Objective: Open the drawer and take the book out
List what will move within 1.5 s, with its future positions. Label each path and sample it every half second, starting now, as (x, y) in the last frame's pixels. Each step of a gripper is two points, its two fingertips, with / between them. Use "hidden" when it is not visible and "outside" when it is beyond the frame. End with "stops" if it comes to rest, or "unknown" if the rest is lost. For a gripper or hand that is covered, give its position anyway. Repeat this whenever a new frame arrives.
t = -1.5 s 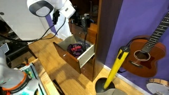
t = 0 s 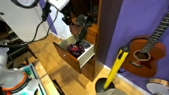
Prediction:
gripper: (74, 25)/(75, 15) (70, 27)/(70, 19) (68, 20)/(67, 14) (65, 15)/(62, 10)

